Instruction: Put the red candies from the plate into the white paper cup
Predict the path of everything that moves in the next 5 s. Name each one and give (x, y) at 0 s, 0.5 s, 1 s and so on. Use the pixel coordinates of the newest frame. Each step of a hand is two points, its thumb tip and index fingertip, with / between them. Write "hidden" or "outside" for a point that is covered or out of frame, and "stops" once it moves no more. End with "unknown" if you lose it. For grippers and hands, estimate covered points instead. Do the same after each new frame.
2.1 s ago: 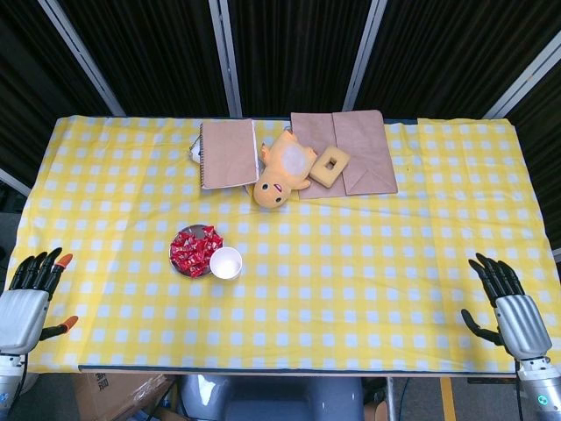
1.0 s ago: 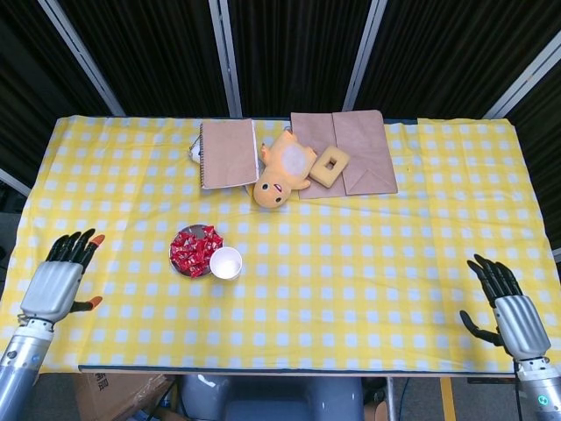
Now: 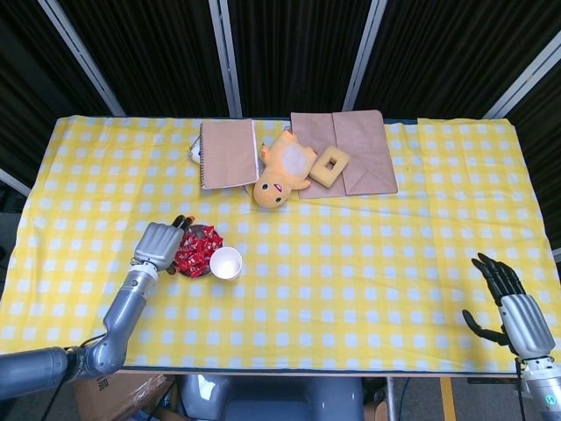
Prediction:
red wrapped candy: (190, 243) hidden hidden hidden hidden hidden (187, 243) (209, 248) (227, 257) (231, 266) (231, 269)
left robot hand: (174, 272)/(193, 218) (184, 275)/(201, 229) (185, 273)/(196, 243) (186, 265)/(193, 248) (185, 261)/(191, 246) (180, 254)/(186, 239) (186, 250)/(193, 235) (207, 255)/(214, 238) (225, 264)/(234, 245) (228, 270)/(239, 246) (224, 261)/(234, 234)

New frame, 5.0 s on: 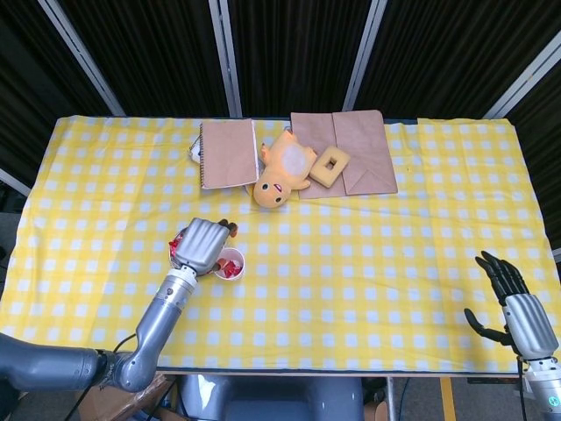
red wrapped candy: hidden (198, 255) (198, 255) (201, 258) (201, 258) hidden (188, 248) (205, 246) (228, 252) (233, 259) (233, 262)
left robot hand: (224, 261)/(234, 234) (176, 274)/(192, 230) (186, 278)/(199, 238) (195, 276)/(203, 246) (195, 270)/(200, 249) (188, 264)/(194, 246) (186, 256)/(193, 237) (202, 255)/(210, 236) (224, 261)/(232, 243) (227, 269)/(236, 249) (229, 267)/(239, 245)

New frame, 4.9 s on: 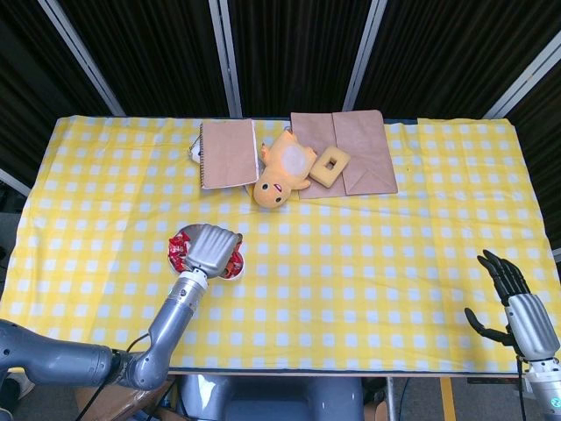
red wrapped candy: hidden hidden (214, 243) (214, 243) (213, 245) (207, 253) (199, 255) (197, 251) (196, 249) (194, 246) (203, 243)
left robot hand: (228, 269)/(238, 246) (220, 264)/(231, 238) (190, 267)/(206, 227) (192, 277)/(207, 237) (196, 277)/(208, 243) (196, 274)/(205, 248) (193, 265)/(199, 248) (194, 260)/(200, 244) (194, 258)/(199, 241) (191, 255)/(198, 237) (201, 250)/(208, 233)

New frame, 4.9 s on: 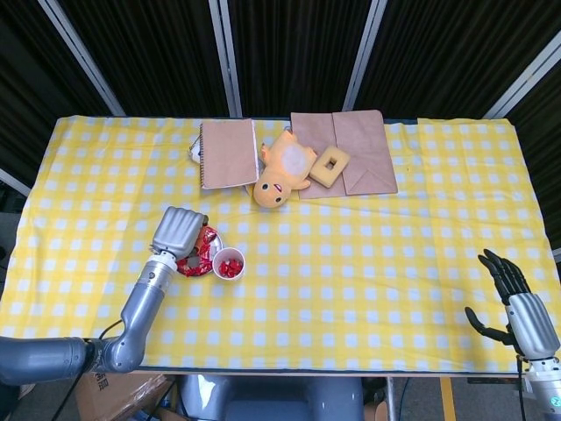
red wrapped candy: (199, 242) (228, 247) (231, 256) (231, 261) stops
red wrapped candy: hidden (177, 251) (177, 251) (177, 251) (181, 251) (181, 251) (182, 252) (185, 254) (188, 253) (191, 247) (205, 241)
left robot hand: (196, 250)/(203, 232) (227, 254)/(234, 238) (231, 258)/(239, 241) (216, 259)/(227, 233) (179, 264)/(194, 224) (172, 268)/(186, 232) (173, 270)/(186, 237) (178, 267)/(187, 243) (183, 263)/(189, 244) (186, 256)/(193, 237) (201, 252)/(208, 231)

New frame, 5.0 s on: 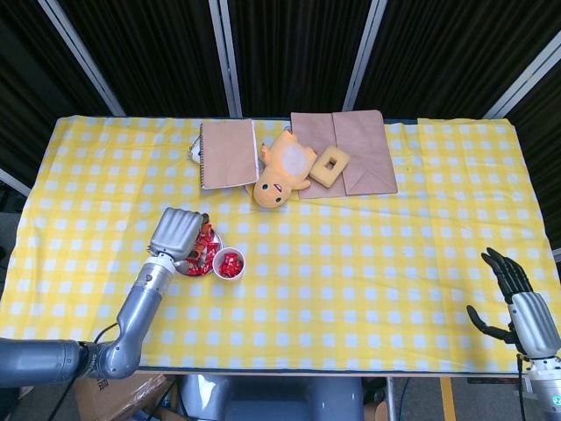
red wrapped candy: (202, 239) (228, 255) stops
red wrapped candy: (194, 269) hidden hidden hidden hidden (194, 269) (194, 269) (194, 269) (195, 268) (192, 265) (187, 256)
left robot hand: (199, 251)/(206, 230) (224, 266)/(232, 245) (224, 270)/(234, 245) (223, 270)/(235, 243) (225, 269)/(238, 237) (192, 265)/(206, 227) (180, 275)/(193, 235) (183, 280)/(195, 243) (186, 280)/(193, 247) (185, 275)/(191, 248) (180, 268)/(188, 245)

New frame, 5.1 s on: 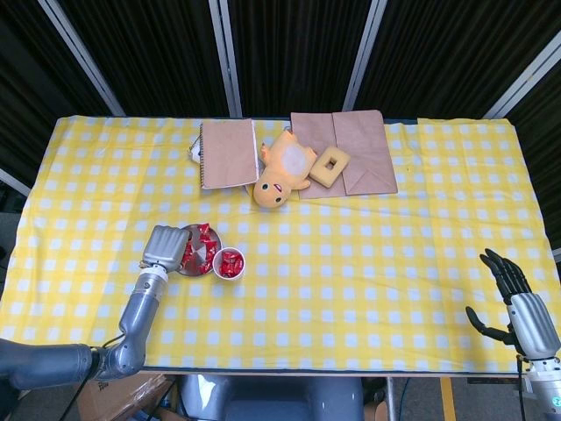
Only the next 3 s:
red wrapped candy: (186, 254) (189, 245) (219, 251) (234, 260) stops
left robot hand: (179, 267)/(188, 244) (184, 256)/(192, 232) (213, 263)/(223, 240) (225, 271)/(237, 248) (226, 268)/(235, 244) (213, 264)/(221, 232) (153, 286)/(158, 232)

